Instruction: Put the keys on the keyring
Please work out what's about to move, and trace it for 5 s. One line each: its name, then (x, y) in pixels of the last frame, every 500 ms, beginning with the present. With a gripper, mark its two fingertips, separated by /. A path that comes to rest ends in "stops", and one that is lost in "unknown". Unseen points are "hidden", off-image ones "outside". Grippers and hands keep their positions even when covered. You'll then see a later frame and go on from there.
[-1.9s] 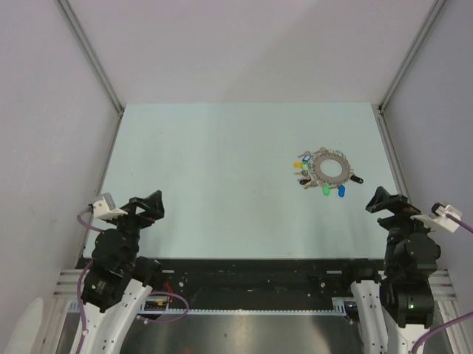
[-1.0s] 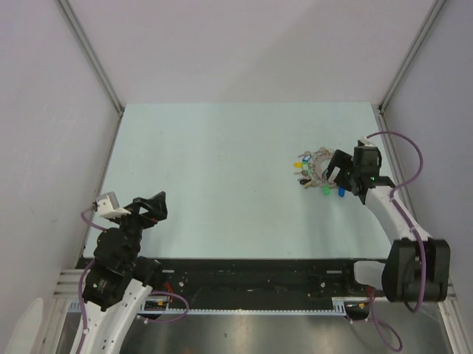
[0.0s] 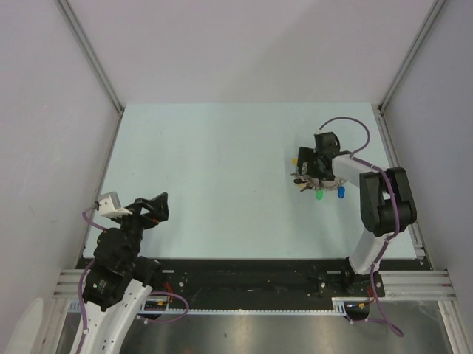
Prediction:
metal keyring disc with tagged keys: (324, 172) (262, 209) (251, 213) (251, 213) (251, 213) (248, 212) (248, 212) (248, 212) (248, 212) (246, 212) (242, 210)
robot's left gripper: (142, 199)/(164, 192) (143, 199)/(165, 193) (149, 198)/(172, 195) (152, 197)/(174, 195) (153, 196)/(176, 195) stops
robot's right gripper: (297, 174)/(319, 178) (225, 207)/(247, 204) (257, 210)/(270, 207) (273, 226)/(280, 224) (266, 225)/(271, 223) (264, 227)/(266, 225) (263, 229)/(265, 227) (260, 221)/(273, 213) (262, 227)/(268, 223) (261, 227)/(265, 225) (256, 225)/(260, 223)

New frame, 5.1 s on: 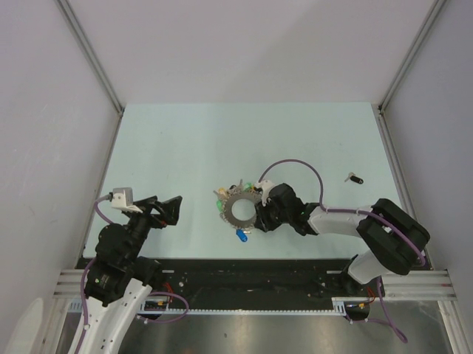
metal keyring disc with tagged keys: (242, 209) (235, 210) (237, 210) (238, 210) (238, 210) (238, 210) (238, 206) (247, 200) (254, 194) (246, 213) (246, 214)
robot's left gripper: (157, 196)/(179, 196) (157, 196)/(179, 196) (157, 196)/(179, 196) (157, 196)/(179, 196) (157, 196)/(180, 196) (157, 196)/(180, 196) (161, 195)/(184, 197) (185, 179)/(205, 191) (218, 165)/(230, 189) (236, 175)/(240, 192) (244, 191)/(245, 199)
robot's right gripper: (255, 225)/(259, 222) (254, 220)/(254, 220) (258, 217)/(258, 217) (257, 226)/(258, 224) (256, 224)/(257, 223) (257, 222)/(257, 222) (255, 212)/(255, 212) (247, 189)/(247, 189) (257, 174)/(257, 174) (251, 190)/(251, 190) (249, 193)/(249, 193)

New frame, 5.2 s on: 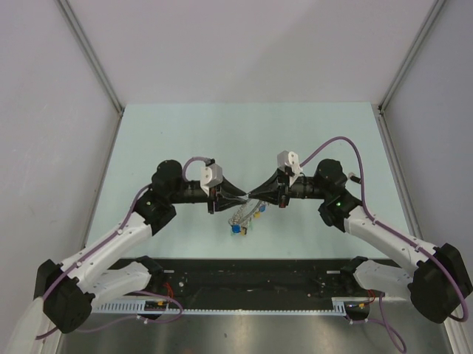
metal keyring disc with tagged keys: (247, 213) (246, 215) (244, 214) (239, 215) (239, 218) (240, 220) (241, 220) (241, 217) (243, 206) (249, 207) (245, 205)
robot's left gripper: (246, 195)/(247, 201) (248, 200)/(248, 200) (244, 201)/(244, 201) (240, 204)/(240, 204) (240, 205)/(240, 205) (239, 205)/(239, 205) (240, 206)/(240, 206) (238, 199)/(239, 203) (232, 179)/(236, 187) (243, 188)/(246, 197) (246, 189)/(249, 201)
robot's right gripper: (248, 194)/(248, 194) (248, 196)/(248, 196) (255, 198)/(257, 187) (247, 199)/(249, 194) (242, 200)/(243, 196) (242, 204)/(243, 199) (241, 205)/(242, 201) (241, 204)/(241, 204) (248, 192)/(248, 192) (249, 188)/(249, 188) (247, 187)/(247, 187)

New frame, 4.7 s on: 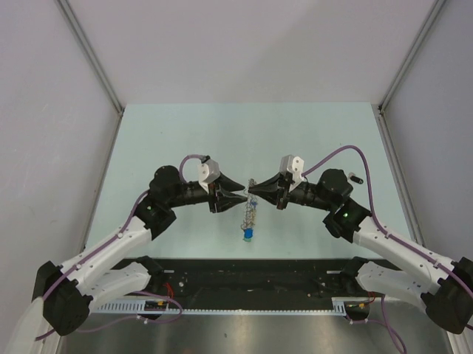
metal keyring disc with tagged keys: (250, 207) (241, 203) (242, 207) (241, 210) (238, 212) (238, 213) (241, 213) (243, 211) (242, 211) (246, 204) (248, 203)
robot's left gripper: (245, 189)/(248, 198) (247, 191)/(248, 198) (247, 193)/(247, 193) (242, 200)/(242, 200) (241, 202)/(241, 202) (241, 203)/(241, 203) (237, 194)/(240, 202) (241, 188)/(245, 204) (249, 192)/(250, 208) (239, 180)/(245, 195) (245, 188)/(248, 201)
robot's right gripper: (248, 188)/(248, 188) (246, 187)/(246, 187) (247, 189)/(247, 189) (250, 191)/(253, 181) (243, 205)/(245, 195) (241, 202)/(242, 197) (242, 199)/(242, 199) (247, 194)/(247, 194) (246, 191)/(246, 191) (250, 189)/(250, 189) (250, 190)/(250, 190)

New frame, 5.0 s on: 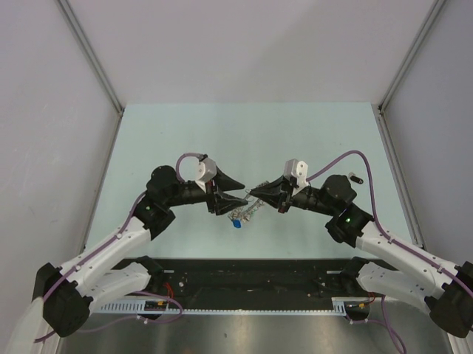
metal keyring disc with tagged keys: (248, 203) (247, 203) (245, 205) (243, 208) (238, 209) (239, 209) (244, 208) (248, 203) (246, 207) stops
robot's left gripper: (245, 187)/(248, 201) (246, 191)/(248, 200) (247, 195)/(247, 195) (244, 198)/(244, 198) (241, 198)/(241, 198) (241, 198)/(241, 198) (239, 194)/(241, 199) (231, 178)/(239, 197) (237, 180)/(242, 195) (243, 192)/(244, 200) (242, 191)/(244, 202)
robot's right gripper: (250, 190)/(250, 190) (249, 192)/(249, 192) (247, 194)/(247, 194) (250, 192)/(255, 182) (244, 203)/(248, 194) (243, 201)/(246, 195) (246, 198)/(246, 198) (256, 186)/(256, 186) (252, 196)/(252, 196) (250, 197)/(250, 197) (247, 198)/(247, 198)

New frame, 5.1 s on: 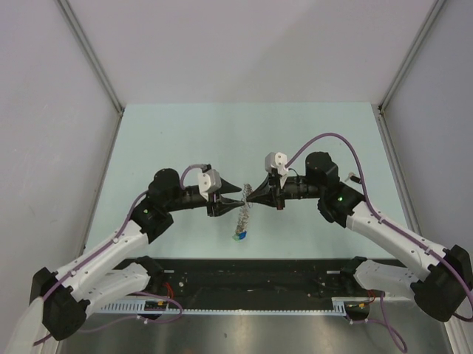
metal keyring disc with tagged keys: (244, 210) (244, 212) (245, 212) (246, 211) (246, 212) (247, 211) (244, 210) (240, 210) (233, 210) (227, 210) (226, 210)
robot's left gripper: (242, 191)/(244, 203) (245, 194)/(246, 200) (242, 189)/(245, 199) (241, 193)/(242, 200) (244, 196)/(245, 200) (245, 197)/(246, 200) (246, 199)/(246, 199) (233, 197)/(233, 197) (225, 198)/(225, 198) stops
robot's right gripper: (246, 198)/(246, 198) (246, 196)/(246, 196) (247, 196)/(247, 196) (248, 196)/(248, 196) (248, 196)/(248, 196) (248, 197)/(248, 197) (248, 197)/(248, 196) (282, 165)/(295, 155) (337, 165)/(353, 168) (351, 169)/(366, 175) (351, 173)/(358, 175)

